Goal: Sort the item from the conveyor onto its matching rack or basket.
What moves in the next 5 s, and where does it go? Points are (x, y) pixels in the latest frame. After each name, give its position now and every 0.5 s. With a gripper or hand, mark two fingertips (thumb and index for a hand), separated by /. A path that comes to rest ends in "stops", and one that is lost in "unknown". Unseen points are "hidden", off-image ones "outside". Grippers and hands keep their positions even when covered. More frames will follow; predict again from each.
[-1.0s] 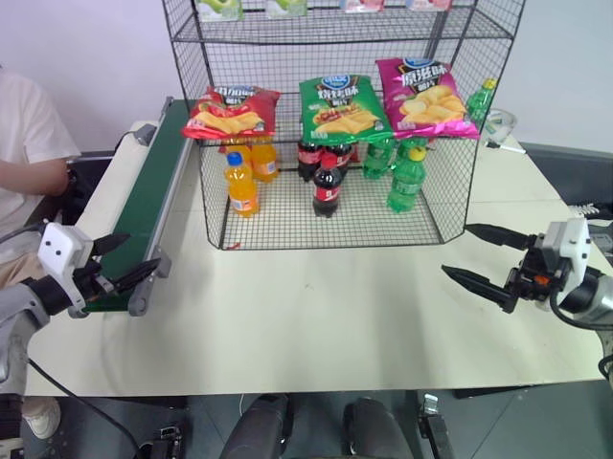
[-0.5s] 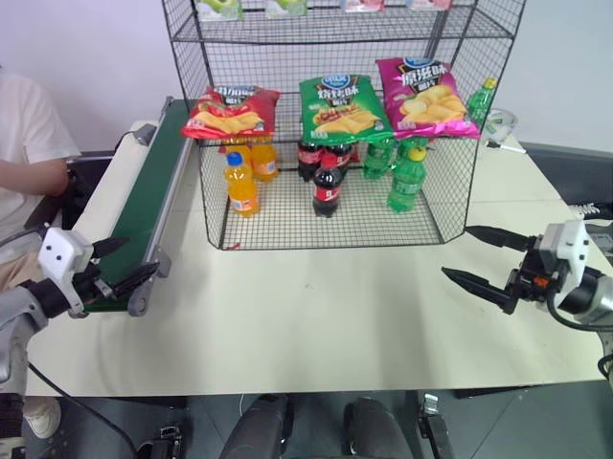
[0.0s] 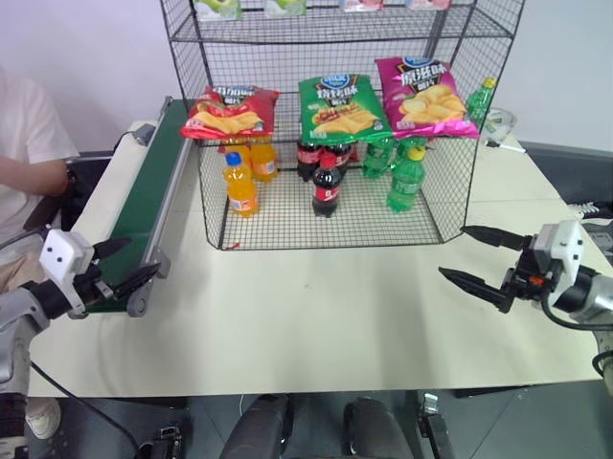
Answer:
red chip bag: (231, 113) (231, 113) (189, 99) (107, 69) (176, 91) (173, 120) (166, 139) (157, 160) (151, 182) (139, 210) (125, 243)
left gripper: (131, 240)/(161, 264) (134, 243)/(163, 267) (138, 245)/(166, 269) (136, 243)/(165, 267) (124, 239)/(158, 263) (115, 236)/(151, 262) (117, 239)/(154, 265) (100, 246)/(140, 278) (61, 282)/(101, 310) (52, 279)/(88, 308) (68, 274)/(97, 303)
right gripper: (461, 229)/(438, 269) (457, 229)/(435, 269) (453, 229)/(433, 268) (445, 229)/(426, 268) (438, 227)/(419, 266) (435, 227)/(416, 266) (429, 228)/(413, 269) (364, 248)/(358, 295) (338, 244)/(335, 291) stops
hand on the left: outside outside (140, 85)/(164, 123) (67, 46)/(82, 68) (153, 96)/(162, 106) (114, 140)/(124, 132) (26, 210)/(30, 220) outside outside outside (29, 226)/(44, 235)
hand on the right: outside outside (13, 98)/(2, 109) (11, 97)/(2, 110) (8, 95)/(2, 109) (6, 90)/(1, 103) (8, 120)/(1, 130) outside outside outside (3, 135)/(1, 148)

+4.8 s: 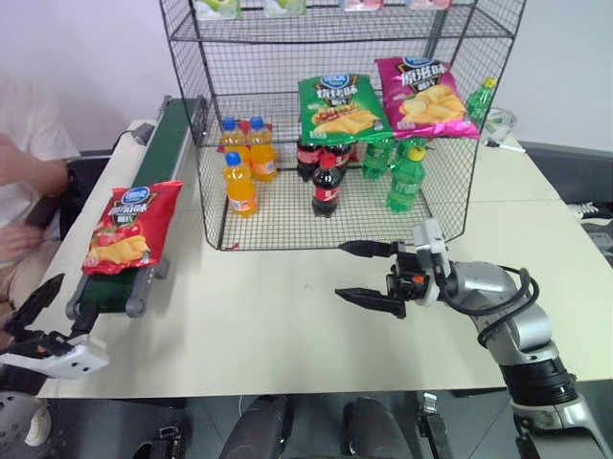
red chip bag: (131, 229) (117, 264) (108, 273) (109, 223) (190, 164) (225, 115) (234, 95) (235, 105) (236, 108) (232, 111) (230, 113)
left gripper: (64, 273)/(96, 303) (74, 276)/(99, 303) (94, 279)/(100, 292) (101, 222)/(103, 231) (174, 159)/(176, 168) (212, 108)/(213, 117) (227, 87)/(228, 97) (228, 101)/(229, 110) (224, 94)/(234, 120) (211, 97)/(236, 132) (182, 121)/(226, 159)
right gripper: (337, 246)/(334, 291) (341, 244)/(336, 289) (344, 243)/(339, 289) (372, 228)/(358, 269) (407, 197)/(380, 231) (414, 179)/(380, 210) (410, 172)/(372, 201) (402, 175)/(364, 204) (397, 179)/(360, 209) (393, 181)/(357, 212) (394, 185)/(361, 220)
hand on the right: (3, 135)/(1, 148) (3, 134)/(1, 147) (3, 135)/(2, 146) (4, 134)/(6, 146) (7, 133)/(13, 144) (5, 133)/(7, 145) (3, 134)/(2, 146) (3, 134)/(5, 146) (4, 134)/(6, 145) (3, 136)/(3, 148) (2, 138)/(2, 149)

